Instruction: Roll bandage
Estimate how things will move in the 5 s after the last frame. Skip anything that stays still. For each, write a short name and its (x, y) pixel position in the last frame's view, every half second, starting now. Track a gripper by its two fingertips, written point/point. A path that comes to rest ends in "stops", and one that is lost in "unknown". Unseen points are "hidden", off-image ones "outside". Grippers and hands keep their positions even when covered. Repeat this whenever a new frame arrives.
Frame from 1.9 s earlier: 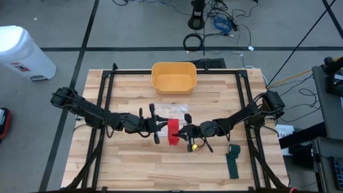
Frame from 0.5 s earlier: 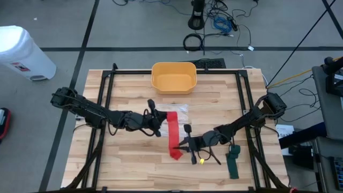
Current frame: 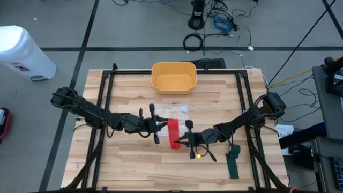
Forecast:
red bandage: (174, 132) (172, 133) (172, 134) (172, 135) (171, 135) (170, 133) (170, 131) (170, 128) (170, 127) stops
robot's left gripper: (173, 120)/(173, 121) (172, 127)/(172, 128) (170, 130)/(170, 130) (170, 131)/(170, 132) (171, 134)/(171, 134) (170, 135)/(170, 136) (169, 135)/(169, 136) (168, 132)/(168, 133) (169, 129)/(169, 129) (169, 126)/(169, 126) (170, 124)/(170, 124)
robot's right gripper: (174, 141)/(174, 141) (173, 136)/(173, 136) (174, 131)/(174, 131) (174, 129)/(174, 129) (173, 126)/(173, 126) (172, 121)/(172, 121) (172, 117)/(172, 117) (173, 114)/(173, 114) (173, 118)/(173, 118) (172, 128)/(172, 128) (172, 132)/(172, 131)

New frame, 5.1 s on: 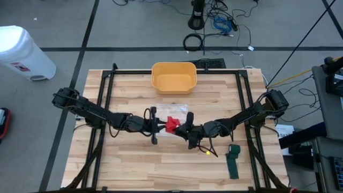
red bandage: (171, 125) (172, 122) (171, 119) (171, 121) (172, 117) (172, 115) (173, 118) (173, 120) stops
robot's left gripper: (171, 123)/(171, 124) (171, 118)/(171, 119) (170, 116)/(170, 116) (171, 118)/(171, 118) (171, 114)/(171, 114) (171, 112)/(171, 112) (171, 112)/(171, 112) (171, 111)/(171, 111) (172, 110)/(172, 111) (172, 108)/(172, 108) (173, 113)/(173, 113)
robot's right gripper: (173, 132)/(172, 130) (173, 138)/(173, 131) (177, 133)/(179, 125) (175, 122)/(175, 113) (173, 118)/(174, 111) (173, 115)/(174, 110) (174, 118)/(174, 117) (179, 132)/(179, 132) (181, 141)/(180, 140) (183, 148)/(181, 140) (184, 140)/(183, 133)

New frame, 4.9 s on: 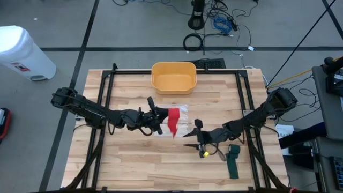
red bandage: (173, 119) (173, 131) (173, 132) (173, 134) (173, 135) (174, 131) (173, 129) (172, 137) (171, 139) (172, 137) (173, 132)
robot's left gripper: (173, 110)/(173, 111) (175, 127)/(175, 127) (174, 133)/(174, 134) (175, 130)/(175, 130) (175, 128)/(175, 128) (176, 122)/(176, 123) (175, 119)/(175, 120) (175, 130)/(174, 130) (174, 132)/(174, 133) (174, 132)/(174, 132) (175, 121)/(175, 121)
robot's right gripper: (183, 144)/(183, 137) (177, 141)/(176, 134) (178, 141)/(176, 134) (174, 141)/(172, 134) (174, 140)/(173, 137) (173, 137)/(173, 137) (177, 134)/(177, 134) (174, 141)/(173, 135) (169, 146)/(166, 139) (166, 146)/(165, 146) (166, 143)/(166, 143)

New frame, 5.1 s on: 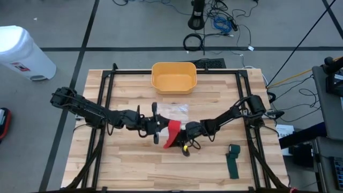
red bandage: (173, 131) (174, 131) (174, 120) (172, 120) (171, 119) (172, 121) (175, 124) (175, 122) (175, 122) (176, 124) (176, 126)
robot's left gripper: (175, 122)/(175, 122) (174, 119)/(174, 120) (171, 111)/(171, 111) (171, 110)/(171, 111) (171, 111)/(171, 111) (171, 112)/(171, 113) (172, 110)/(172, 111) stops
robot's right gripper: (167, 147)/(167, 147) (174, 156)/(171, 150) (181, 135)/(181, 128) (178, 130)/(179, 122) (169, 129)/(169, 122) (170, 128)/(170, 128) (178, 136)/(178, 136) (178, 138)/(178, 138) (175, 139)/(175, 139) (178, 139)/(178, 139) (176, 135)/(176, 135)

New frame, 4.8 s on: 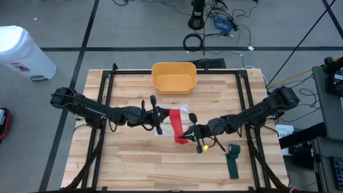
red bandage: (177, 125) (176, 126) (175, 127) (174, 128) (174, 128) (174, 128) (173, 129) (171, 130) (172, 130) stops
robot's left gripper: (174, 110)/(174, 111) (174, 115)/(174, 115) (174, 120)/(174, 121) (173, 126)/(173, 127) (173, 123)/(173, 124) (173, 121)/(173, 122) (173, 121)/(173, 122) (172, 127)/(172, 128) (170, 134)/(170, 134) (172, 131)/(172, 132) (173, 125)/(173, 126)
robot's right gripper: (178, 137)/(178, 137) (175, 132)/(175, 132) (174, 125)/(174, 125) (173, 118)/(173, 118) (175, 129)/(175, 124) (172, 137)/(171, 131) (170, 132)/(170, 131) (170, 122)/(170, 122) (173, 115)/(173, 115) (173, 118)/(173, 118) (173, 125)/(173, 125)

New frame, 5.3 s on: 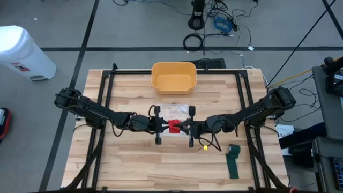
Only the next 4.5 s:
robot's left gripper: (174, 124)/(174, 125) (175, 124)/(175, 124) (175, 122)/(175, 123) (175, 119)/(175, 120) stops
robot's right gripper: (173, 126)/(173, 126) (173, 130)/(173, 125) (175, 133)/(174, 128) (176, 135)/(175, 131) (177, 135)/(177, 129) (179, 138)/(178, 132) (181, 135)/(182, 130) (180, 131)/(180, 127) (178, 131)/(178, 128) (180, 130)/(180, 130)

